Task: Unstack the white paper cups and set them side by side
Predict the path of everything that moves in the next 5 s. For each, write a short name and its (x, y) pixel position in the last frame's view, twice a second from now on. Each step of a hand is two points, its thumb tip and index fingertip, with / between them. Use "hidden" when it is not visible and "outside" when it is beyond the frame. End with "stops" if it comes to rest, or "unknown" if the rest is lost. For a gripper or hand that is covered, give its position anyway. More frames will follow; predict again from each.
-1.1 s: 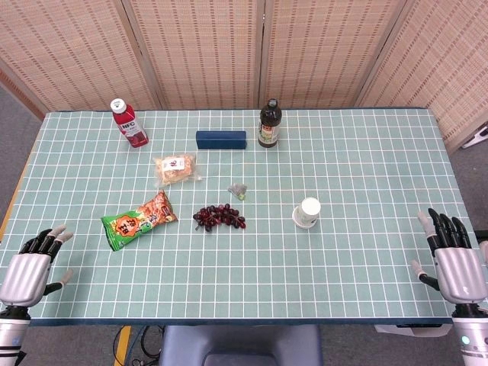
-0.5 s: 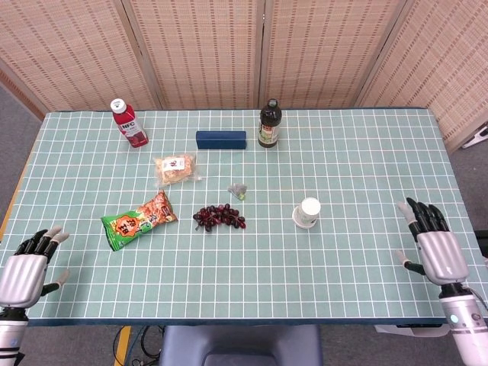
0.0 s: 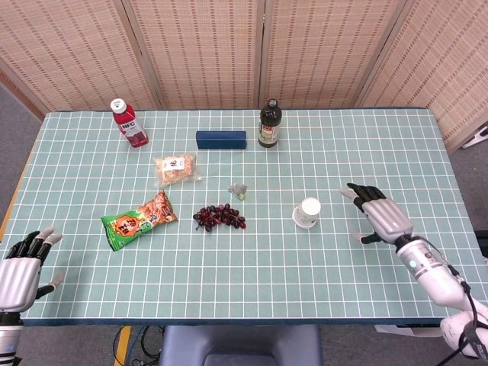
white paper cup: (307, 212) (307, 212) (307, 212) (307, 212) (306, 210) (305, 207) (311, 211) (314, 204) (334, 203) (347, 209) (344, 212)
right robot hand: (352, 235)/(341, 191) (329, 224)/(315, 187) (318, 221)/(305, 190) (314, 219)/(303, 193) (312, 217)/(302, 194) (311, 215)/(302, 192) (318, 218)/(308, 197) (321, 213)/(311, 190) (342, 214)/(332, 190) (353, 218)/(344, 195) (349, 220)/(341, 198)

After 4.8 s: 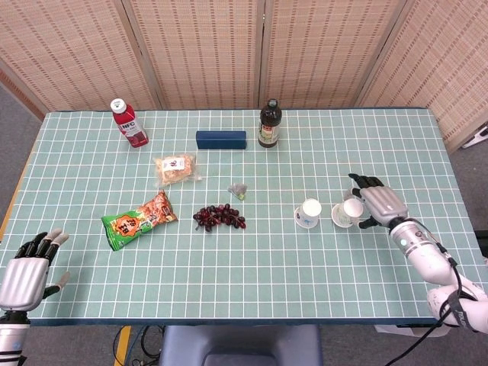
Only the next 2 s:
right robot hand: (352, 221)/(344, 199) (344, 218)/(335, 197) (345, 217)/(334, 177) (377, 230)/(367, 185) (396, 238)/(387, 191)

